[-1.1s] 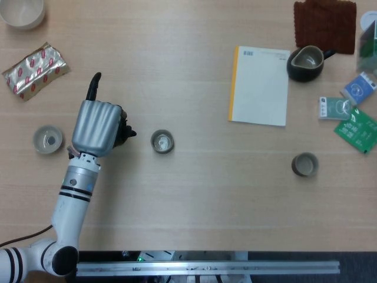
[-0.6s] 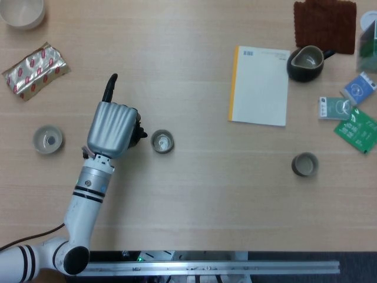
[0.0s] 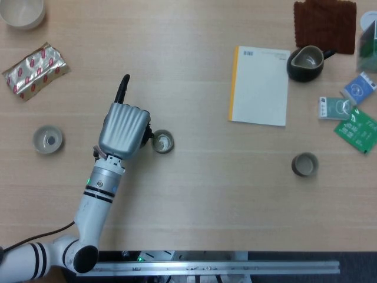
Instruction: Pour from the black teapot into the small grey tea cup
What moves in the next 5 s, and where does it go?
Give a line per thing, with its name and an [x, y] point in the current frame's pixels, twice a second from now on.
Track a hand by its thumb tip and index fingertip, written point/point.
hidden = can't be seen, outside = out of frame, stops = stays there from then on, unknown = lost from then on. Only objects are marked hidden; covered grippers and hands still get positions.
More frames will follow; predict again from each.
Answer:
black teapot: [127, 126] [129, 125] [129, 126] [126, 124] [124, 123] [124, 124] [127, 128] [120, 125] [107, 126] [105, 129] [104, 130]
five-fingered robot hand: [143, 139]/[145, 126] [146, 141]/[148, 128] [148, 142]/[151, 131] [146, 141]/[149, 130] [145, 141]/[148, 130] [144, 141]/[147, 129] [141, 139]/[143, 126] [121, 133]/[124, 119] [106, 133]/[109, 119] [103, 135]/[107, 121] [102, 134]/[104, 122]

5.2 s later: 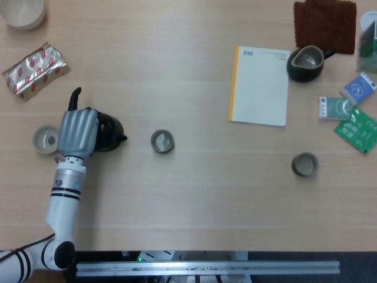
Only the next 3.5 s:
five-fingered robot hand: [101, 133]/[103, 122] [102, 133]/[105, 120] [109, 141]/[110, 120] [110, 141]/[112, 104] [102, 141]/[104, 92] [66, 145]/[65, 104] [47, 165]/[45, 125] [40, 166]/[36, 126]

